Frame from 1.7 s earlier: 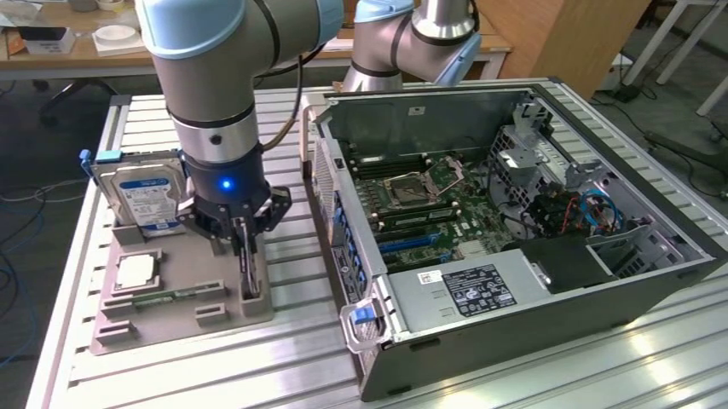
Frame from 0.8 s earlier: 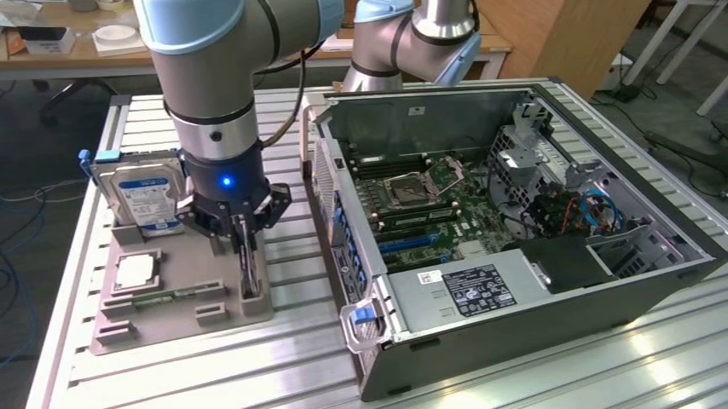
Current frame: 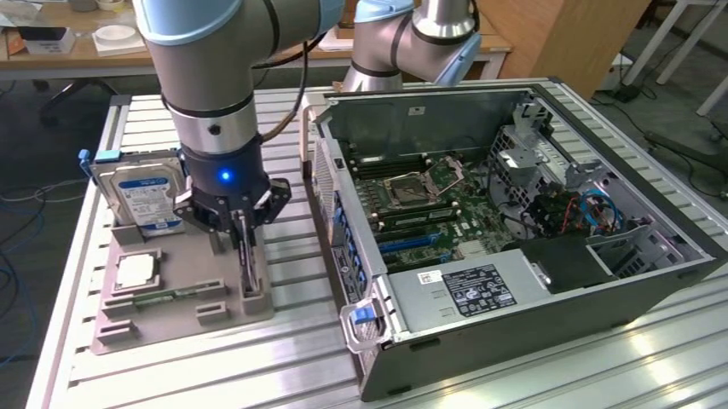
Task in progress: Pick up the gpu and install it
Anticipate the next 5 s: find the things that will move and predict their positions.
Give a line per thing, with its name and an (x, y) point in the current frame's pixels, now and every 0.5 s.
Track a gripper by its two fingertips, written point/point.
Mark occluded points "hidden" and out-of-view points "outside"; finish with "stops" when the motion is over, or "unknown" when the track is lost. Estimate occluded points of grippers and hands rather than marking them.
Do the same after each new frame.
graphics card: (245, 243) (244, 240) (243, 237) (243, 234) (243, 232) (242, 231) (242, 228) (242, 226) (241, 224) (241, 219) (240, 214)
gripper: (251, 245)/(238, 247) (251, 242)/(238, 244) (250, 239)/(237, 241) (250, 236)/(237, 238) (249, 234)/(236, 236) (249, 232)/(236, 234) (249, 230)/(235, 232) (249, 229)/(235, 231) (248, 229)/(235, 231) (247, 224)/(234, 226) (247, 220)/(233, 222)

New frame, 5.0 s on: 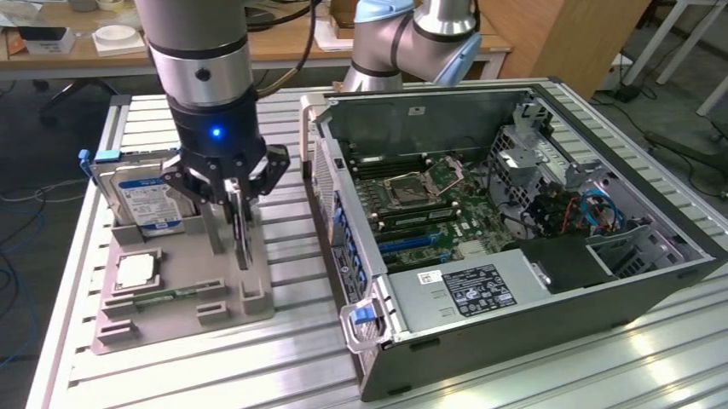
graphics card: (240, 214) (239, 209) (238, 204) (237, 202) (237, 200) (237, 198) (236, 195) (235, 191) (235, 185) (234, 180) (233, 176)
gripper: (247, 220)/(233, 222) (246, 216)/(232, 218) (245, 212)/(231, 214) (245, 210)/(231, 212) (244, 208)/(230, 210) (244, 205)/(230, 207) (244, 205)/(230, 207) (243, 201)/(229, 203) (242, 196)/(228, 198) (242, 191)/(227, 193) (241, 188)/(226, 190)

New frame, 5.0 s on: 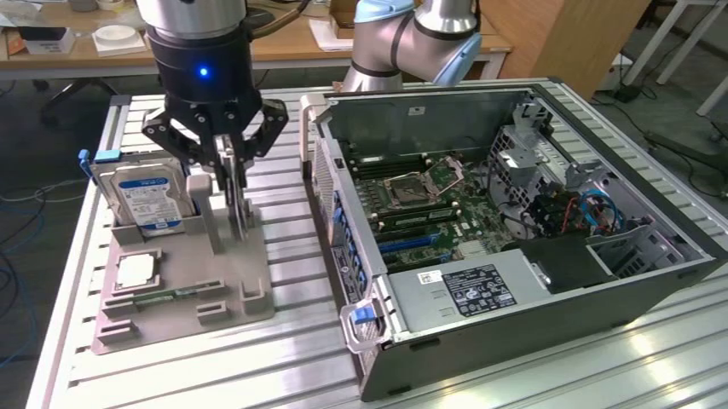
graphics card: (233, 176) (232, 171) (231, 166) (230, 160) (229, 155) (228, 149) (227, 144) (226, 139) (225, 134) (224, 129) (223, 125)
gripper: (241, 188)/(226, 190) (240, 183)/(225, 185) (239, 179)/(224, 180) (238, 173)/(223, 175) (238, 168)/(222, 170) (237, 163)/(220, 165) (236, 158)/(220, 160) (235, 154)/(219, 156) (234, 149)/(218, 151) (234, 145)/(217, 147) (233, 142)/(216, 144)

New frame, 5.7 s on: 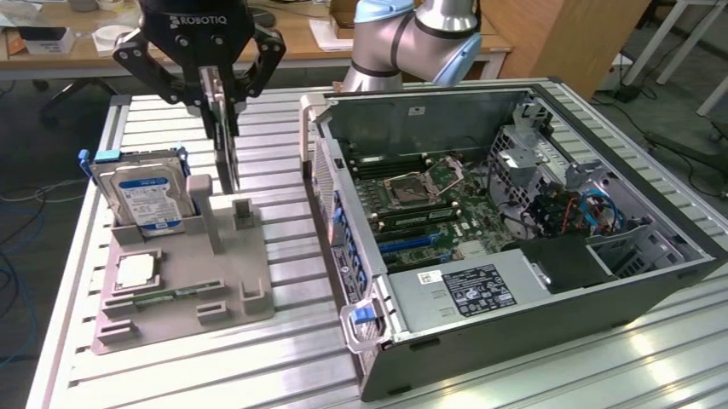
graphics card: (222, 120) (221, 117) (221, 114) (220, 110) (220, 107) (219, 104) (218, 99) (217, 95) (221, 95) (229, 96) (235, 97)
gripper: (232, 138)/(215, 139) (232, 134)/(214, 136) (231, 132)/(214, 134) (230, 128)/(213, 130) (230, 126)/(213, 128) (230, 123)/(212, 125) (229, 119)/(211, 121) (228, 115)/(210, 117) (229, 115)/(211, 116) (238, 115)/(220, 117) (244, 116)/(226, 118)

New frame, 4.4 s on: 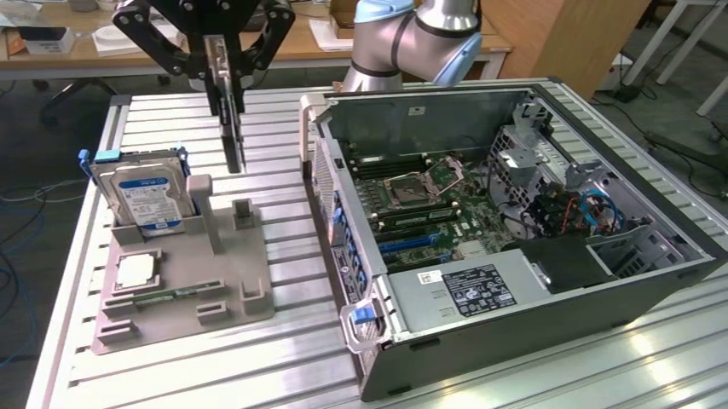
graphics card: (227, 95) (234, 97) (239, 98) (242, 98) (244, 98) (247, 99) (250, 99) (252, 100) (255, 100) stops
gripper: (236, 115)/(218, 117) (243, 116)/(226, 118) (247, 117)/(229, 119) (249, 118)/(232, 120) (252, 118)/(235, 120) (254, 118)/(237, 120) (256, 118)/(239, 120) (258, 118)/(241, 120) (260, 119)/(243, 120) stops

